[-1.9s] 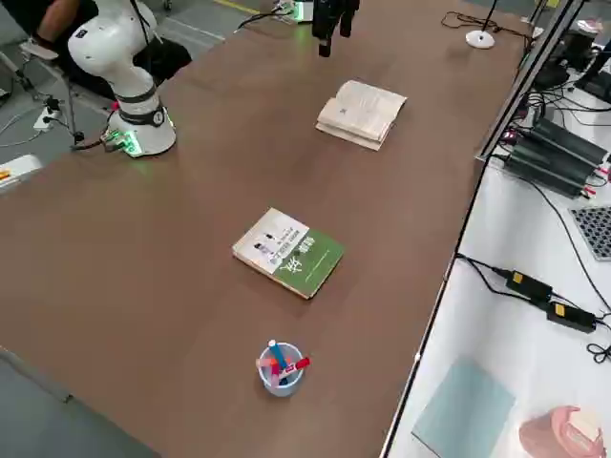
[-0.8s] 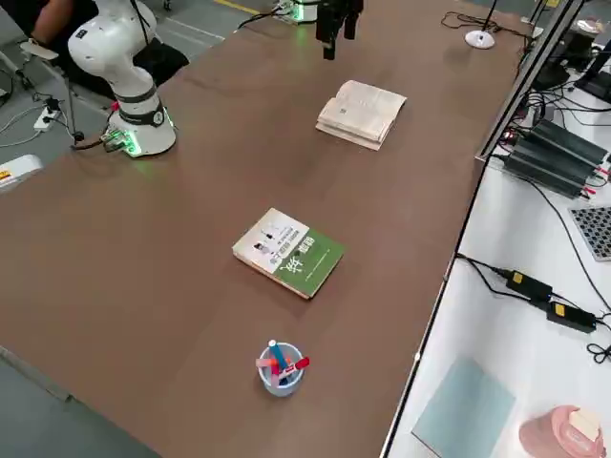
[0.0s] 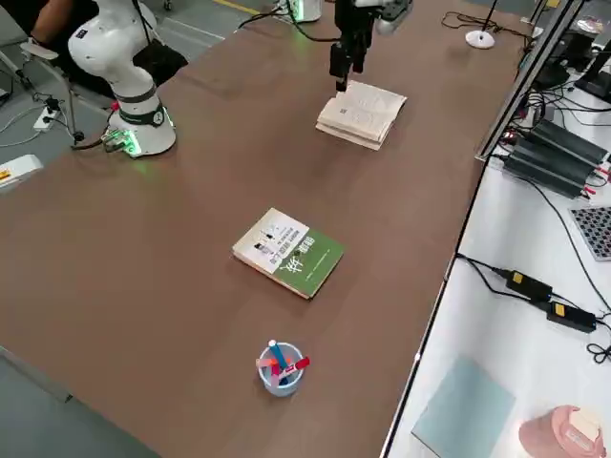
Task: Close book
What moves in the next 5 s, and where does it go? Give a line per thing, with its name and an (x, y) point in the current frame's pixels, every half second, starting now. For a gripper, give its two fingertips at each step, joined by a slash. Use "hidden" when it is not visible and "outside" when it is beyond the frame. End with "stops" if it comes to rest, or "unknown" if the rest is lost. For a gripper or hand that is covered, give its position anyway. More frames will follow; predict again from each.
robot's left gripper: outside outside (423, 0)/outside (415, 21)/(438, 21) (407, 42)/(430, 43) (406, 52)/(429, 53) (404, 58)/(426, 61) (403, 62)/(426, 65) (403, 64)/(425, 66) (403, 68)/(425, 70) (403, 71)/(424, 73)
robot's right gripper: (342, 89)/(358, 71) (350, 104)/(356, 96) (358, 99)/(358, 99) (364, 99)/(365, 99) (368, 99)/(368, 99) (369, 97)/(369, 97) (369, 103)/(369, 103) (367, 105)/(367, 104) (368, 106)/(368, 106) (366, 115)/(366, 115) (364, 115)/(364, 115)

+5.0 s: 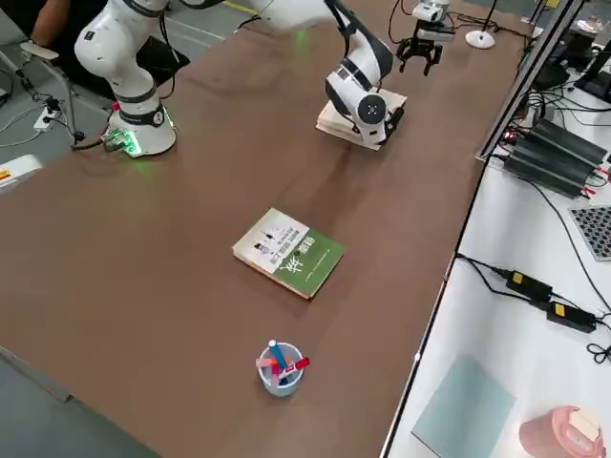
robot's left gripper: (403, 71)/(424, 73) (402, 74)/(423, 77) (399, 80)/(421, 82) (396, 84)/(417, 86) (394, 84)/(415, 88) (393, 87)/(413, 90) (391, 90)/(412, 94) (390, 92)/(411, 96) (389, 96)/(410, 100) stops
robot's right gripper: (364, 115)/(364, 115) (360, 118)/(361, 118) (358, 119)/(358, 119) (357, 123)/(358, 122) (358, 125)/(358, 125) (356, 130)/(357, 129) stops

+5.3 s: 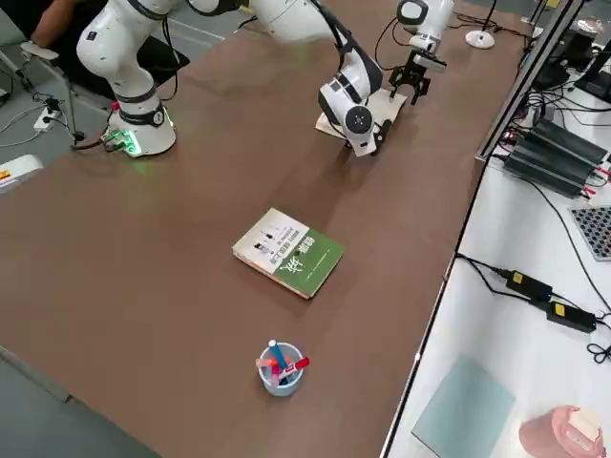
robot's left gripper: (393, 96)/(412, 103) (390, 99)/(408, 106) (386, 100)/(403, 109) (385, 100)/(402, 109) (384, 98)/(400, 108) (385, 95)/(399, 106) (385, 92)/(400, 103) (386, 89)/(400, 101) (386, 85)/(399, 97) (386, 82)/(397, 94) (387, 78)/(397, 90)

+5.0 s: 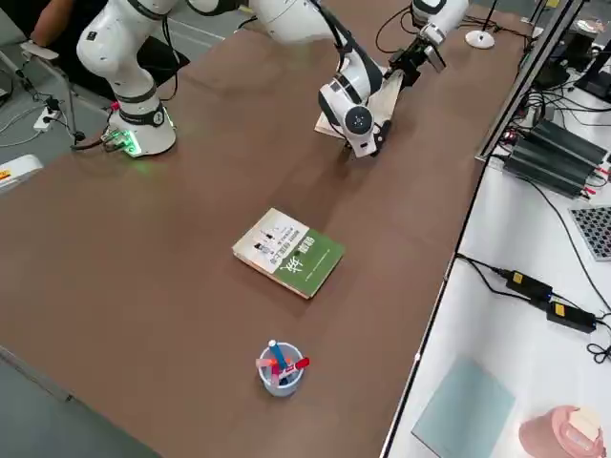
white paperback book: (360, 107) (360, 106) (360, 105) (359, 110) (355, 122) stops
robot's left gripper: (387, 78)/(397, 90) (387, 76)/(397, 88) (387, 73)/(396, 85) (386, 71)/(394, 84) (386, 71)/(394, 83) (388, 69)/(396, 81) (395, 64)/(403, 76) (401, 54)/(408, 65) (405, 31)/(413, 40) (415, 14)/(425, 19) (426, 0)/outside
robot's right gripper: (356, 133)/(356, 132) (356, 133)/(356, 132) (356, 133)/(356, 133) (356, 133)/(356, 133) (356, 134)/(356, 133) (356, 133)/(356, 133) (359, 127)/(359, 127) (358, 135)/(358, 134) (357, 140)/(357, 140) (359, 148)/(361, 143) (358, 164)/(361, 145)

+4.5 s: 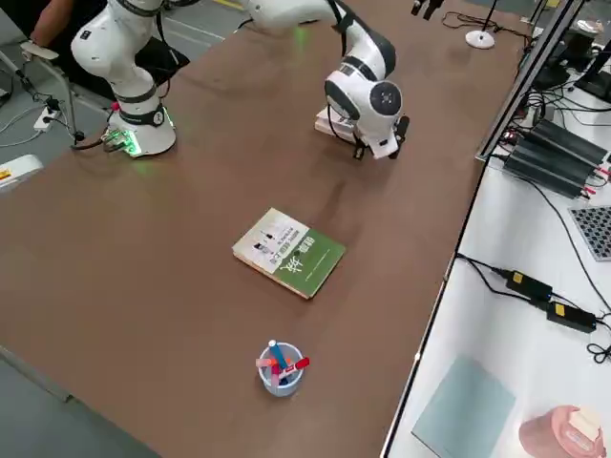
robot's left gripper: (415, 14)/(425, 19) (426, 0)/outside outside outside outside outside outside outside outside outside outside
robot's right gripper: (359, 148)/(361, 143) (358, 164)/(361, 145) (359, 182)/(360, 157) (359, 194)/(359, 170) (360, 179)/(362, 154) (348, 158)/(355, 135) (336, 136)/(348, 114) (329, 98)/(345, 78) (323, 60)/(342, 41) (322, 56)/(341, 37) (321, 56)/(339, 37)

